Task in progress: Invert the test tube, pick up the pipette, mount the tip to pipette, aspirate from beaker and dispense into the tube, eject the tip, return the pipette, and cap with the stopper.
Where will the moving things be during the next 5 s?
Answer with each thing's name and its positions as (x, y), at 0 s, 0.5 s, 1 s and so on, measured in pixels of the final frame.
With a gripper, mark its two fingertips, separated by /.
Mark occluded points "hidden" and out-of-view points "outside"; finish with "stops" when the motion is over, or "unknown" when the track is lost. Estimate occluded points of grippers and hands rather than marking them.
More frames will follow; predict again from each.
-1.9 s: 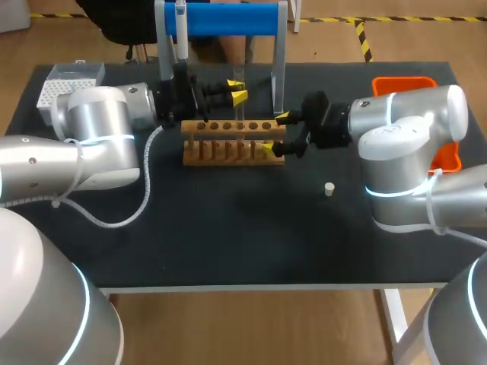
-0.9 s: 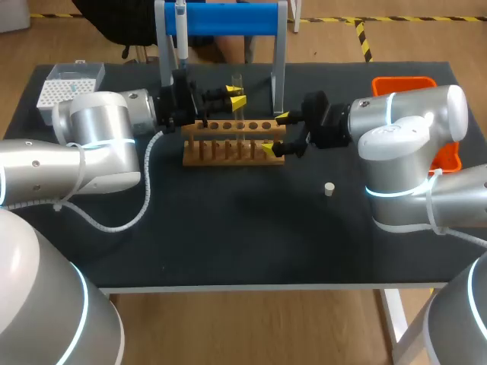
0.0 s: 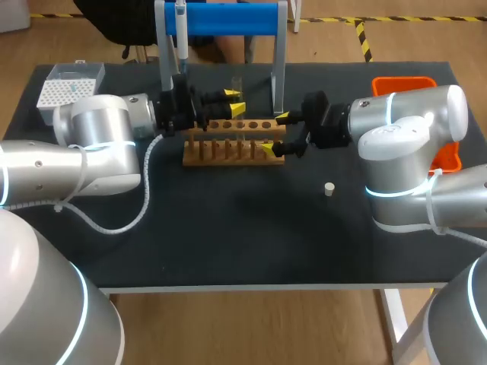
robot's left gripper: (242, 96)/(245, 104) (235, 82)/(245, 104) (218, 80)/(230, 102) (184, 101)/(202, 118) (162, 109)/(184, 125) (163, 109)/(185, 126) (105, 114)/(135, 124) (52, 119)/(89, 124) (54, 121)/(92, 125) (37, 117)/(74, 120) (24, 103)/(60, 105)

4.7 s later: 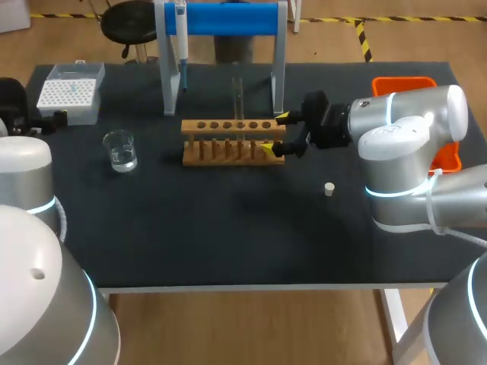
robot's left gripper: (27, 111)/(64, 113) (23, 97)/(59, 101) (27, 89)/(63, 93) (31, 83)/(65, 86) (35, 82)/(69, 85) (42, 82)/(75, 85) (47, 83)/(80, 88) (54, 83)/(81, 86) (63, 83)/(77, 85) stops

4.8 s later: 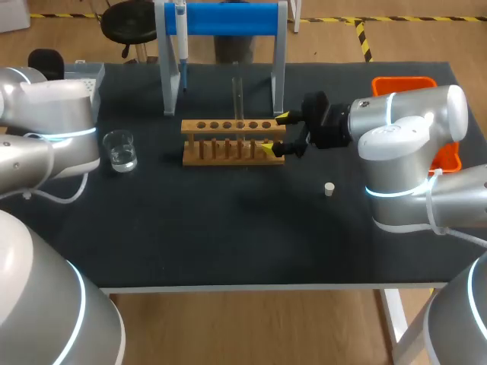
translucent blue pipette tip: hidden hidden hidden hidden hidden hidden hidden hidden hidden (94, 65) (127, 74)
robot's left gripper: (66, 82)/(78, 84) (67, 83)/(79, 84) (68, 84)/(77, 85) (72, 84)/(74, 84) (71, 81)/(73, 81) (68, 74)/(70, 74) (64, 65)/(66, 65) (68, 54)/(70, 54) (85, 51)/(87, 51) (80, 49)/(83, 50) (130, 59)/(131, 60)

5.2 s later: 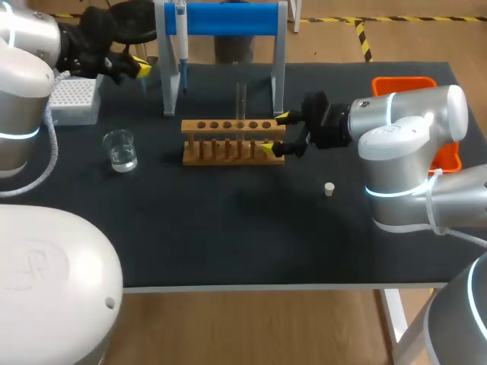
translucent blue pipette tip: (143, 78) (189, 100) (217, 101) (218, 100) (224, 96) (230, 95) stops
robot's left gripper: (147, 66)/(149, 68) (195, 87)/(196, 89) (224, 89)/(225, 91) (225, 88)/(226, 90) (231, 83)/(232, 85) (240, 81)/(241, 83) stops
robot's right gripper: (261, 147)/(273, 123) (261, 147)/(273, 123) (261, 147)/(273, 123) (261, 147)/(273, 123) (261, 147)/(273, 123) (261, 147)/(273, 123) (261, 147)/(273, 123) (273, 144)/(283, 118) (297, 143)/(295, 114) (296, 135)/(289, 105) (274, 127)/(268, 99)

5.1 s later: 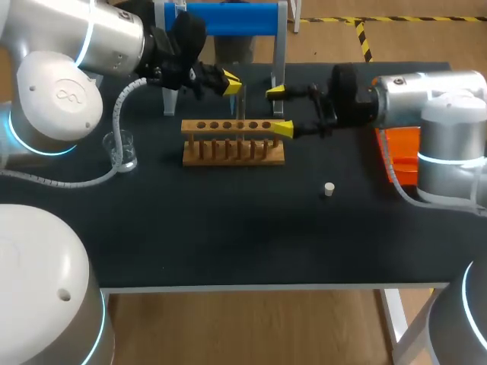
translucent blue pipette tip: (233, 97) (233, 97) (233, 97) (233, 97) hidden hidden (265, 107) (291, 114) (335, 125) (379, 135) (379, 136)
robot's left gripper: (239, 83)/(240, 85) (239, 83)/(240, 85) (239, 83)/(240, 85) (239, 83)/(240, 85) (239, 83)/(240, 85) (239, 84)/(240, 86) (235, 76)/(244, 93) (232, 71)/(247, 99) stops
robot's right gripper: (270, 126)/(264, 98) (249, 120)/(244, 92) (234, 117)/(229, 88) (223, 117)/(218, 89) (218, 111)/(215, 94) (217, 102)/(217, 101) (228, 105)/(228, 103) (288, 112)/(287, 110) (345, 125)/(344, 123) (362, 135)/(362, 133) (363, 139)/(362, 137)

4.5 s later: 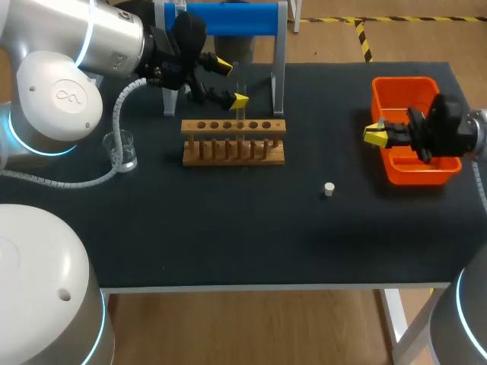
robot's left gripper: (232, 71)/(247, 99) (232, 71)/(247, 99) (218, 67)/(235, 93) (152, 55)/(176, 77) (117, 48)/(150, 64) (120, 41)/(155, 53) (129, 34)/(167, 43) (142, 30)/(180, 36) (152, 27)/(189, 31) (161, 24)/(197, 27) (164, 20)/(199, 24)

